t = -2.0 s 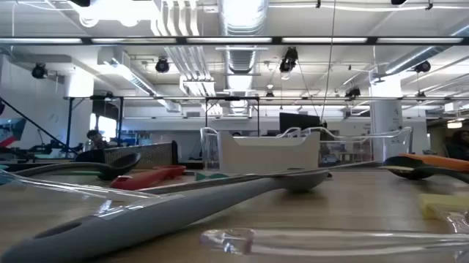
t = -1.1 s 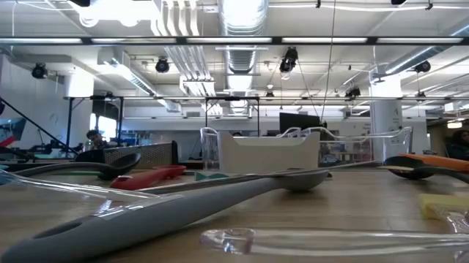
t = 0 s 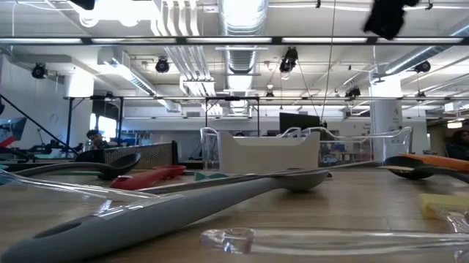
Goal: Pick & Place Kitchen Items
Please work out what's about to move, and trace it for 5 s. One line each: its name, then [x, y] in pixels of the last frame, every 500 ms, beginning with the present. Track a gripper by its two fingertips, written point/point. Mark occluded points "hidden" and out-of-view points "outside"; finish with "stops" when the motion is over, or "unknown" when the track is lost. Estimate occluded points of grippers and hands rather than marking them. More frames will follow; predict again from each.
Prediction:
knife with wooden handle: [432, 172] [432, 172] [432, 172] [432, 172] [432, 172] [429, 155] [388, 107] [327, 79] [309, 97] [293, 118] [286, 133]
robot's right gripper: [370, 31]/[370, 34] [436, 87]/[437, 88] [465, 123]/[465, 124] outside outside [450, 170]/[450, 170] [370, 98]/[370, 98] [311, 77]/[311, 77] [304, 106]/[304, 106] [284, 123]/[284, 123] [279, 141]/[279, 141]

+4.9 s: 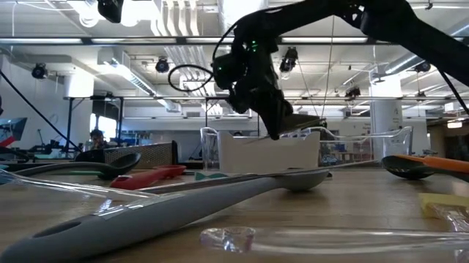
knife with wooden handle: [285, 132] [289, 137] [285, 140] [281, 143] [274, 150] stops
robot's left gripper: outside outside outside outside outside outside outside outside outside [136, 9]/[134, 5] [132, 19]/[130, 15]
robot's right gripper: [277, 138]/[277, 138] [282, 144]/[282, 144] [278, 147]/[279, 147] [275, 151]/[277, 152] [277, 142]/[281, 144] [275, 82]/[277, 85] [299, 17]/[300, 19] [345, 19]/[346, 22] [334, 56]/[334, 58] [310, 55]/[309, 56] [256, 15]/[254, 20]

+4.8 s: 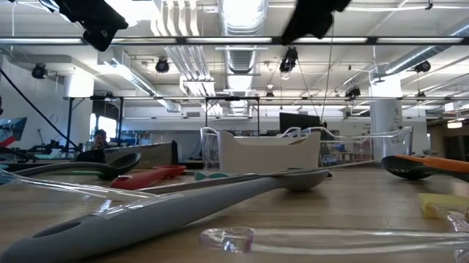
orange spatula with clear handle: [454, 166] [454, 166] [454, 166] [454, 166] [454, 166] [455, 166] [455, 150] [393, 72] [313, 63] hidden hidden
robot's left gripper: [127, 27]/[125, 23] [137, 11]/[134, 6] [139, 5]/outside [138, 2]/outside [139, 1]/outside [139, 1]/outside [139, 1]/outside [139, 0]/outside outside stops
robot's right gripper: [282, 38]/[281, 41] [240, 29]/[238, 35] [260, 30]/[254, 43] [452, 97]/[438, 103] outside outside outside [389, 73]/[389, 74] [308, 70]/[308, 71] [254, 87]/[255, 87] [250, 127]/[250, 127]

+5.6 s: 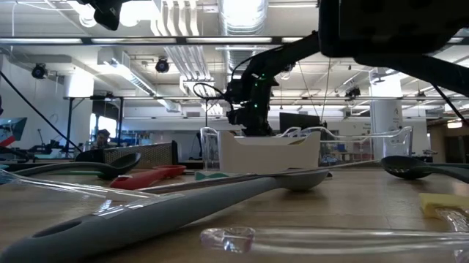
black slotted spoon: [429, 170] [429, 170] [429, 170] [429, 170] [429, 170] [429, 170] [429, 170] [429, 170] [427, 168] [415, 168] [403, 173]
teal patterned utensil: [212, 176] [212, 176] [212, 176] [212, 176] [212, 176] [212, 176] [212, 176] [212, 176] [212, 176] [208, 176] [202, 176]
robot's left gripper: outside outside outside outside outside outside outside outside outside [147, 1]/outside [148, 2]/outside
robot's right gripper: [251, 156]/[252, 156] [251, 161]/[251, 161] [249, 160]/[251, 161] [251, 125]/[254, 126] [267, 48]/[267, 52] outside [407, 39]/[407, 42] [419, 103]/[429, 109] [413, 158]/[439, 170] [423, 176]/[452, 185] [423, 182]/[442, 187]

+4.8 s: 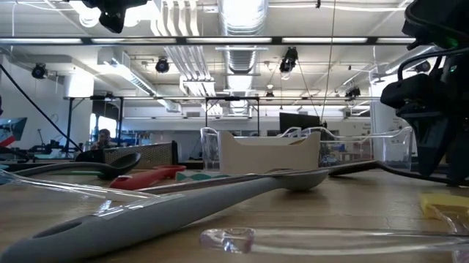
black slotted spoon: [403, 173] [404, 173] [407, 174] [407, 173] [396, 102] [383, 44] [392, 43] [386, 66] [380, 90] [374, 111] [372, 130]
robot's right gripper: [426, 181]/[451, 189] [405, 182]/[418, 185] [391, 184]/[401, 186] [387, 178]/[391, 179] [353, 96]/[356, 98] [335, 21]/[337, 22] [353, 48]/[354, 48] [358, 86]/[358, 85] [353, 110]/[353, 110] [342, 131]/[343, 131] [342, 149]/[342, 149]

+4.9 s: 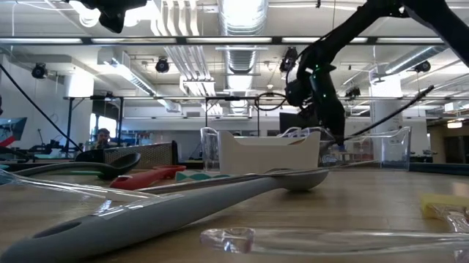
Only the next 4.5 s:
black slotted spoon: [370, 128] [380, 140] stops
robot's right gripper: [341, 146]/[341, 146] [349, 158]/[349, 158] [345, 153]/[347, 153] [339, 112]/[343, 113] [338, 44]/[341, 53] outside/[348, 8] [390, 15]/[376, 37] [360, 47]/[346, 60] [249, 77]/[244, 89] [234, 156]/[233, 159]

